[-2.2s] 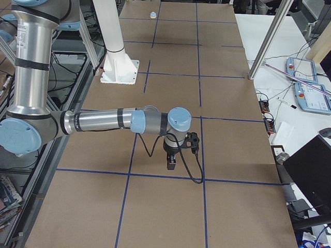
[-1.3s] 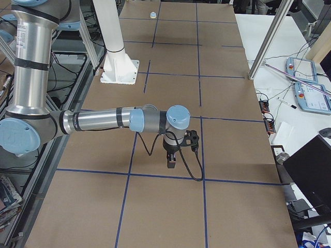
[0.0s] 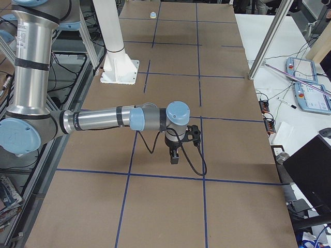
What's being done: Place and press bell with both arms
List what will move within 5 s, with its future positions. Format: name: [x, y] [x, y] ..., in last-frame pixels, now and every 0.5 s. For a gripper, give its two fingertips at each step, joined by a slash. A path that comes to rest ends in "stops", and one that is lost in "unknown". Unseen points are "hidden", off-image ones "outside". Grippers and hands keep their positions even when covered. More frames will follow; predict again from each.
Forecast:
robot's left gripper: outside/[173, 2] [165, 3]/[164, 7] [158, 5]/[158, 9] [155, 7]/[154, 11] [153, 9]/[152, 13] [153, 11]/[151, 15] [152, 12]/[150, 16] [152, 13]/[150, 17] [151, 14]/[150, 17] [151, 14]/[150, 17] [156, 17]/[154, 20]

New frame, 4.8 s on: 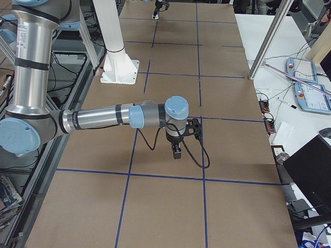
small blue and white bell: [155, 17] [164, 21] [172, 25] [178, 36] [183, 50] [188, 64] [185, 70] [184, 73] [184, 74] [184, 74] hidden
robot's left gripper: [154, 16]/[152, 19] [160, 20]/[158, 22] [171, 25]/[170, 28] [178, 32]/[177, 35] [182, 46]/[181, 50] [186, 62]/[185, 67] [183, 70]/[183, 75] [182, 72]/[182, 77] [182, 72]/[182, 77] [185, 69]/[185, 76] [190, 58]/[191, 64]
robot's right gripper: [173, 139]/[176, 156] [173, 139]/[176, 156] [172, 139]/[176, 156] [172, 139]/[175, 156] [171, 140]/[175, 157] [171, 140]/[174, 157] [171, 140]/[174, 156] [171, 140]/[174, 156] [171, 139]/[175, 156] [173, 136]/[176, 152] [183, 116]/[184, 130]

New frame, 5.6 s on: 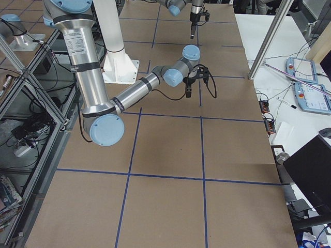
robot's left gripper: [191, 36]/[190, 41] [188, 24]/[186, 28] [184, 16]/[182, 20] [183, 12]/[180, 17] [183, 8]/[181, 12] [182, 6]/[180, 11] [182, 6]/[180, 11] [182, 6]/[180, 10] stops
robot's right gripper: [188, 86]/[188, 98] [181, 72]/[181, 83] [181, 68]/[180, 76] [181, 67]/[181, 69] [183, 67]/[183, 67] [184, 67]/[184, 67] [185, 69]/[185, 69] [184, 71]/[184, 71] [185, 71]/[185, 71] [186, 71]/[186, 71] [189, 63]/[189, 63]

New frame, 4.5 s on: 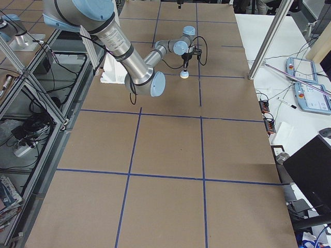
robot's right gripper: [185, 71]/[185, 71] [189, 63]/[189, 63] [188, 63]/[188, 63] [190, 73]/[190, 73] [192, 93]/[192, 93] [188, 115]/[188, 115] [182, 130]/[182, 132] [180, 130]/[182, 142] [179, 128]/[182, 144] stops

